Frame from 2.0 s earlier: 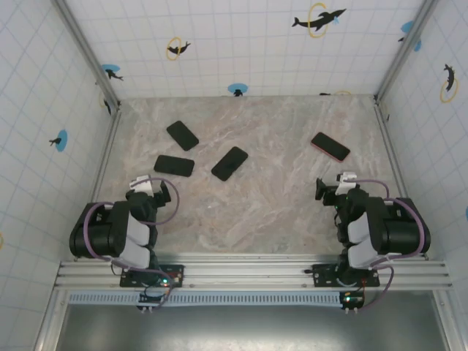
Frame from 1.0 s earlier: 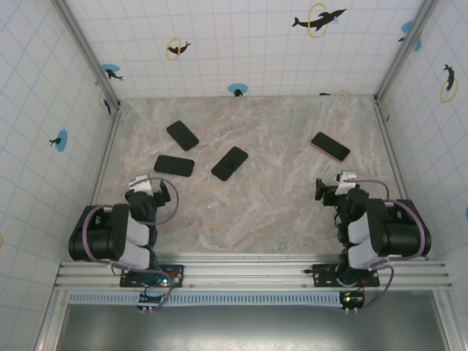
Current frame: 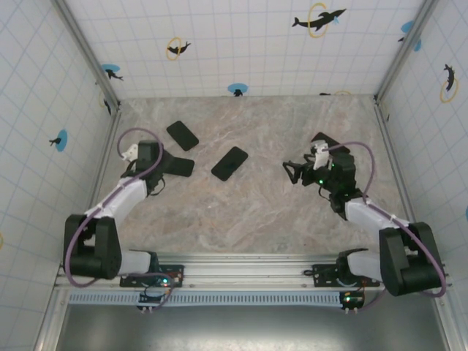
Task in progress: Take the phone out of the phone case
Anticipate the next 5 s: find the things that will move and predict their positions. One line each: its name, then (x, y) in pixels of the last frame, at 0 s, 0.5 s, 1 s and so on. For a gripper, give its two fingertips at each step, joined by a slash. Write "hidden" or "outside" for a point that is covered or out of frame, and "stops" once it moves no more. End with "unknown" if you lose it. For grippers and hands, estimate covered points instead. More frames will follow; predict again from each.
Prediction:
black-screen phone with purple edge: (174, 165) (174, 165) (174, 165) (174, 165) (174, 167) (173, 169) (174, 168) (193, 156) (217, 154) (228, 149) (233, 139)
black phone case: (174, 165) (174, 165) (174, 165) (174, 165) (174, 167) (173, 169) (174, 168) (193, 156) (217, 154) (228, 149) (233, 139)
robot's left gripper: (147, 173)/(163, 154) (159, 169)/(173, 150) (164, 175)/(177, 156) (167, 176)/(180, 158) (170, 178)/(182, 160) (171, 178)/(179, 163) (169, 176)/(178, 162) (187, 160)/(202, 147) (208, 156)/(227, 149) (217, 154)/(236, 147) (217, 147)/(241, 140)
robot's right gripper: (284, 163)/(303, 156) (260, 168)/(276, 158) (258, 172)/(274, 165) (257, 170)/(273, 163) (261, 165)/(276, 160) (262, 166)/(276, 161) (261, 164)/(275, 162) (245, 164)/(256, 164) (231, 164)/(238, 165) (231, 160)/(232, 160) (234, 156)/(234, 157)

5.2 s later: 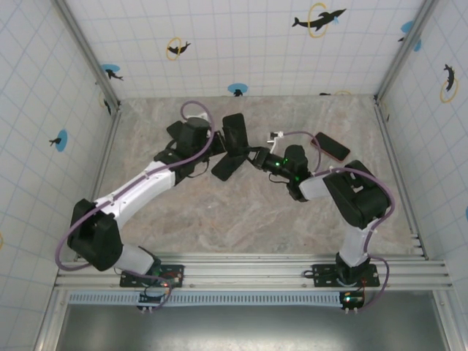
black-screen phone with purple edge: (235, 135) (238, 124) (237, 122) (237, 121) (237, 119) (236, 118) (236, 118) (239, 117) (241, 117) (244, 116) (241, 122)
black phone case: (235, 135) (238, 124) (237, 122) (237, 121) (237, 119) (236, 118) (236, 118) (239, 117) (241, 117) (244, 116) (241, 122)
robot's left gripper: (214, 141)/(236, 133) (222, 125)/(230, 119) (231, 114)/(232, 111) (233, 113)/(233, 112) (225, 109)/(225, 108) (228, 107)/(229, 106) (229, 112)/(229, 110) (228, 109)/(228, 108) (230, 111)/(230, 109) (236, 110)/(236, 109) (236, 112)/(236, 112)
robot's right gripper: (240, 150)/(240, 150) (242, 139)/(242, 139) (242, 140)/(242, 140) (242, 140)/(242, 141) (244, 145)/(244, 146) (236, 143)/(237, 144) (235, 140)/(235, 140) (234, 139)/(235, 139) (237, 143)/(238, 142) (248, 141)/(253, 138) (251, 157)/(255, 146)

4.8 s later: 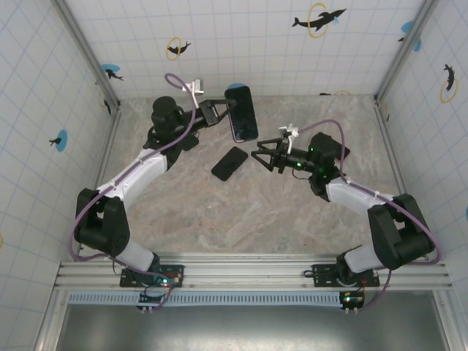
black-screen phone with purple edge: (241, 114) (241, 130) (242, 132) (241, 132) (241, 134) (240, 132) (238, 125) (237, 121) (237, 122) (240, 123) (242, 126)
black phone case: (241, 114) (241, 130) (242, 132) (241, 132) (241, 134) (240, 132) (238, 125) (237, 121) (237, 122) (240, 123) (242, 126)
robot's left gripper: (235, 104)/(236, 103) (238, 120)/(239, 120) (239, 121)/(239, 122) (239, 121)/(239, 122) (238, 121)/(238, 122) (239, 120)/(239, 120) (231, 111)/(231, 110) (229, 111)/(229, 110) (229, 112)/(229, 111) (233, 113)/(233, 112) (234, 117)/(234, 116)
robot's right gripper: (252, 152)/(257, 144) (248, 156)/(250, 145) (244, 161)/(244, 156) (243, 161)/(243, 158) (242, 156)/(243, 153) (247, 149)/(249, 141) (261, 148)/(264, 145) (258, 143)/(260, 140) (257, 141)/(258, 138) (253, 140)/(254, 138) (249, 143)/(249, 144)

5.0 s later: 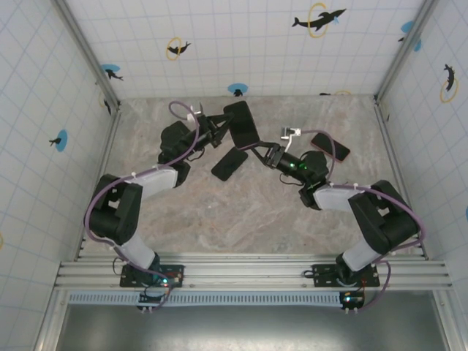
black-screen phone with purple edge: (242, 126) (247, 129) (252, 130) (259, 126) (263, 124) (264, 125) (264, 126) (264, 127) stops
black phone case: (242, 126) (247, 129) (252, 130) (259, 126) (263, 124) (264, 125) (264, 126) (264, 127) stops
robot's left gripper: (234, 117)/(234, 116) (240, 121)/(239, 120) (243, 129)/(242, 120) (240, 136)/(240, 124) (252, 148)/(252, 137) (257, 147)/(256, 137) (264, 149)/(264, 141) (263, 148)/(263, 140) (260, 141)/(260, 135) (263, 137)/(263, 136) (264, 139)/(264, 138)
robot's right gripper: (249, 142)/(249, 144) (250, 140)/(250, 141) (254, 140)/(254, 140) (260, 136)/(260, 136) (262, 134)/(262, 134) (264, 133)/(264, 133) (263, 135)/(263, 135) (264, 137)/(264, 137) (264, 138)/(264, 138) stops

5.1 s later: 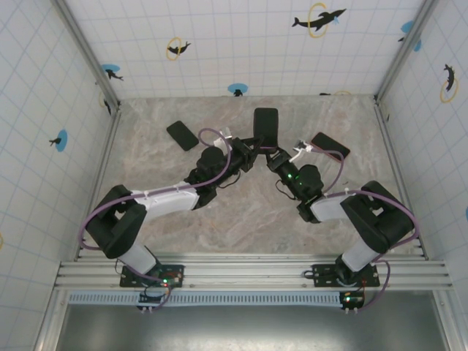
black-screen phone with purple edge: (266, 129) (273, 122) (261, 118) (231, 135) (189, 164) (181, 173) (173, 173) (170, 175) stops
black phone case: (265, 131) (271, 128) (275, 132) (263, 137) (240, 142) (229, 147) (224, 149) (222, 151) (216, 155) (208, 163) (200, 170)
robot's left gripper: (264, 139)/(264, 138) (272, 134)/(272, 133) (262, 128)/(262, 126) (229, 145)/(229, 144) (187, 172)/(187, 170) (176, 182)/(177, 180) (170, 181)/(171, 179) (165, 181)/(165, 180) (164, 189)/(165, 182) (162, 192)/(164, 183) (159, 193)/(163, 182)
robot's right gripper: (266, 141)/(266, 141) (268, 138)/(268, 138) (277, 143)/(278, 143) (268, 148)/(268, 148) (241, 152)/(241, 152) (229, 157)/(229, 157) (226, 158)/(227, 159) (224, 161)/(224, 161) (221, 163)/(221, 163) (211, 164)/(211, 164) (200, 176)/(201, 177)

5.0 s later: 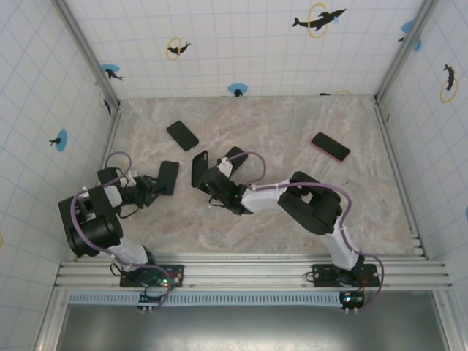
black phone case: (200, 170) (194, 175) (188, 179) stops
robot's left gripper: (159, 193)/(163, 182) (158, 194)/(162, 182) (157, 195)/(162, 183) (154, 195)/(160, 183) (150, 191)/(157, 178) (154, 187)/(162, 173) (165, 184)/(175, 169) (167, 182)/(176, 167) stops
robot's right gripper: (201, 176)/(201, 176) (195, 180)/(196, 181) (185, 188)/(190, 190) (182, 184)/(193, 188) (184, 184)/(201, 185) (206, 165)/(230, 167) (220, 158)/(243, 163) (220, 158)/(243, 164) (219, 157)/(242, 164) (222, 158)/(243, 162) (226, 161)/(246, 165)

